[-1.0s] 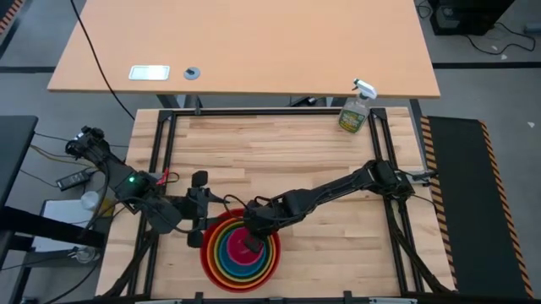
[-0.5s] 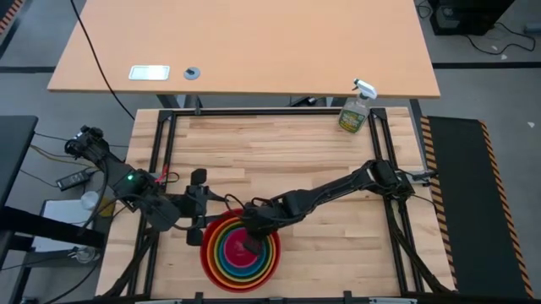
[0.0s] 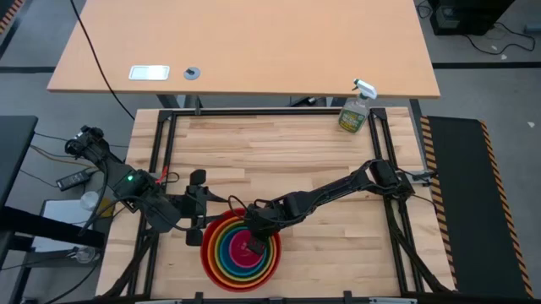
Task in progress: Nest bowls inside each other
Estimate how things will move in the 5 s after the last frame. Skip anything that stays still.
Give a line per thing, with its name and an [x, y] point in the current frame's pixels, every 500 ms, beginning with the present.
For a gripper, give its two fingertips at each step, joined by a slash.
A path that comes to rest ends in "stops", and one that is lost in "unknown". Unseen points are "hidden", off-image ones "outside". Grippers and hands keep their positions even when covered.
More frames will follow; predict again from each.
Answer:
robot's left gripper: [228, 201]/[227, 215] [227, 201]/[227, 215] [227, 201]/[226, 215] [227, 201]/[226, 215] [225, 200]/[225, 213] [227, 190]/[227, 203] [217, 175]/[218, 184] [214, 170]/[216, 178] [202, 160]/[203, 165] [199, 154]/[200, 158] [197, 151]/[198, 154]
robot's right gripper: [252, 237]/[253, 236] [255, 239]/[256, 237] [254, 241]/[258, 236] [255, 222]/[259, 217] [271, 205]/[275, 200] [283, 187]/[286, 182] [299, 173]/[302, 170] [317, 162]/[319, 160] [327, 152]/[329, 150] [335, 146]/[336, 146] [350, 140]/[350, 139]

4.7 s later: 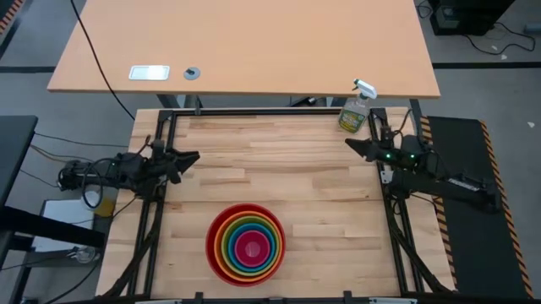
robot's left gripper: [199, 154]/[200, 157] [196, 147]/[197, 150] [194, 144]/[197, 147] [195, 144]/[197, 147] [195, 145]/[197, 148] [191, 146]/[195, 149] stops

